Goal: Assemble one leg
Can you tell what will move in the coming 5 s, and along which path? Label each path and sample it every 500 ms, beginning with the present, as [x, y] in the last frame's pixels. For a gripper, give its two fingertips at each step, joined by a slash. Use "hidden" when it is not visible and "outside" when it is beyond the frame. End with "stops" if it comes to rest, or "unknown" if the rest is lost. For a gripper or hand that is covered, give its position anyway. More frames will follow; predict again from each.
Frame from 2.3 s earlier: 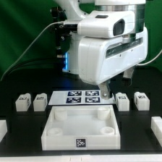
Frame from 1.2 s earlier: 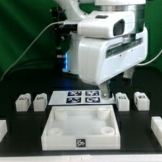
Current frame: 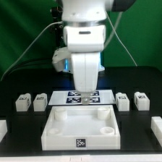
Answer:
white square tabletop: [81, 128] [81, 128] [81, 128] [81, 128] [82, 129] [85, 130] [105, 133] [121, 136] [123, 137] stops
gripper: [85, 102]/[83, 90] [79, 115]/[76, 102] [77, 116]/[77, 102] [77, 112]/[77, 106] [77, 109]/[77, 108] [77, 109]/[77, 108] [107, 114]/[107, 113] [111, 117]/[111, 116] [111, 119]/[111, 117] [111, 123]/[109, 113] [112, 126]/[109, 112]

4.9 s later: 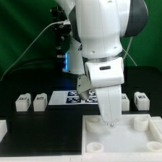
white table leg: [142, 101] [142, 101] [142, 101] [142, 101] [142, 101] [142, 101] [142, 101] [142, 101] [142, 101] [144, 101] [146, 101]
gripper: [112, 126]/[109, 112] [111, 126]/[108, 112] [119, 113]/[125, 100] [128, 106]/[147, 96] [137, 101]/[161, 97] [135, 100]/[159, 96] [136, 98]/[160, 95] [136, 100]/[159, 96] [136, 102]/[158, 98] [140, 101]/[155, 99] [143, 101]/[153, 99]

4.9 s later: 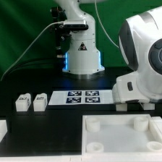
white table leg: [146, 101] [146, 101] [145, 81] [144, 79] [148, 81] [153, 83] [158, 98] [153, 110] [153, 118] [156, 122] [158, 127]
gripper: [143, 101]/[153, 99] [143, 101]/[153, 99] [139, 79]/[150, 76] [135, 79]/[147, 77] [146, 77]/[160, 74] [144, 79]/[158, 76] [152, 93]/outside [146, 100]/[161, 98] [142, 112]/[157, 110] [146, 114]/[161, 112] [150, 119]/outside

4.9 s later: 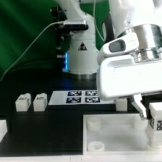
white square tabletop: [124, 137] [121, 138] [120, 138] [120, 138] [120, 138] [120, 138] [120, 138] [120, 138] [122, 137] [124, 137] [124, 138]
white table leg: [159, 126] [154, 131] [153, 131] [152, 131] [152, 131] [152, 131] [152, 131] [152, 131] [154, 131] [156, 131] [156, 131]
gripper: [150, 118]/outside [145, 124]/[159, 122] [144, 124]/[159, 122] [135, 126]/outside [135, 126]/outside [134, 117]/outside [139, 121]/outside [138, 126]/outside [147, 124]/[161, 120] [148, 122]/outside [149, 121]/outside

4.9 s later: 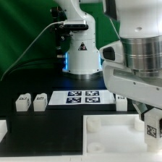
gripper: [149, 122]/outside [152, 120]/[159, 128] [152, 118]/outside [143, 120]/outside [141, 124]/outside [151, 122]/outside [150, 121]/[157, 127] [151, 119]/[160, 129] [146, 118]/outside [139, 126]/outside [147, 125]/outside

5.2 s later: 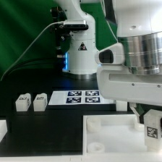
white table leg: [155, 133] [159, 134] [158, 134] stops
gripper: [147, 123]/outside [158, 121]/outside [153, 119]/outside [144, 122]/outside [144, 125]/outside [149, 124]/outside [155, 122]/[161, 129] [154, 119]/outside [144, 122]/outside [140, 127]/outside [148, 126]/outside

